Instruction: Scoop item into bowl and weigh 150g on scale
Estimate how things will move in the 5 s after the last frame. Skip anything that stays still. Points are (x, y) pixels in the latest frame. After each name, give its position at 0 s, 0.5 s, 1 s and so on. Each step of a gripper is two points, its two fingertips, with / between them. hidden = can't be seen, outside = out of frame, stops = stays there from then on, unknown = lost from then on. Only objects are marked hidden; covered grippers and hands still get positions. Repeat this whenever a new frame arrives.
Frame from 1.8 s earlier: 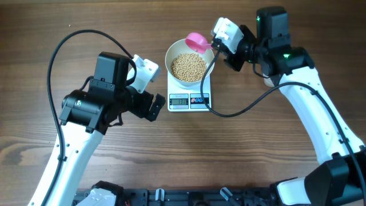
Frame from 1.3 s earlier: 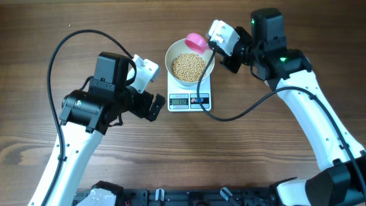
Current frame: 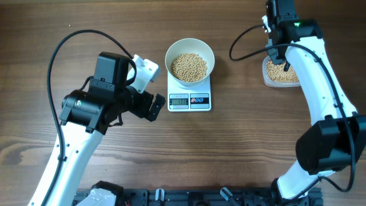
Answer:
pink plastic scoop: hidden hidden (280, 76) (282, 74) (284, 71) (290, 71) (292, 67) (270, 42) (203, 44) (194, 45) (197, 50)
robot's right gripper: (291, 51)/(292, 51) (288, 60)/(288, 60) (271, 73)/(272, 73) (276, 68)/(276, 68) (284, 65)/(284, 65) (298, 69)/(299, 69) (314, 68)/(314, 68) (304, 46)/(304, 46) (213, 39)/(213, 39) (212, 40)/(212, 39) (211, 46)/(212, 45)

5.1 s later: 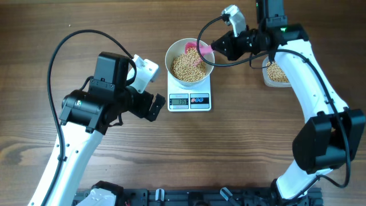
pink plastic scoop: (198, 51) (200, 50) (200, 49) (201, 48) (201, 50) (201, 50) (203, 49) (203, 49) (204, 49) (204, 48) (205, 46)
robot's right gripper: (213, 46)/(214, 46) (215, 45)/(215, 44) (216, 41)/(216, 41) (213, 44)/(213, 44) (213, 45)/(213, 45) (213, 44)/(213, 44) (212, 46)/(212, 46) (215, 44)/(215, 44) (215, 44)/(215, 44) (217, 43)/(217, 43) (226, 39)/(226, 39)

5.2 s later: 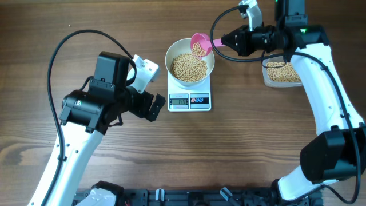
pink plastic scoop: (206, 45) (206, 45) (223, 40) (265, 42) (306, 63) (308, 68) (272, 59) (256, 56) (290, 65) hidden (289, 78)
robot's right gripper: (223, 40)/(223, 40) (223, 40)/(223, 40) (224, 38)/(224, 38) (298, 45)/(299, 45) (316, 58)/(316, 58) (312, 56)/(312, 56) (297, 53)/(297, 53) (252, 58)/(253, 58) (297, 67)/(308, 74) (289, 73)/(312, 88) (238, 92)/(266, 98)

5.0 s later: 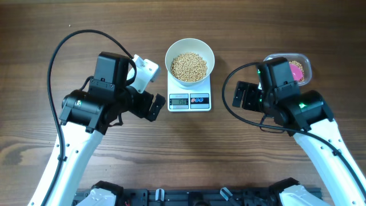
robot's left gripper: (138, 85)/(164, 101) (138, 84)/(164, 101) (138, 84)/(164, 101) (138, 84)/(164, 101) (138, 84)/(164, 101) (138, 84)/(164, 101) (110, 85)/(144, 98) (114, 104)/(144, 112) (109, 108)/(138, 112) stops
robot's right gripper: (237, 92)/(266, 98) (250, 86)/(282, 84) (270, 106)/(304, 104) stops

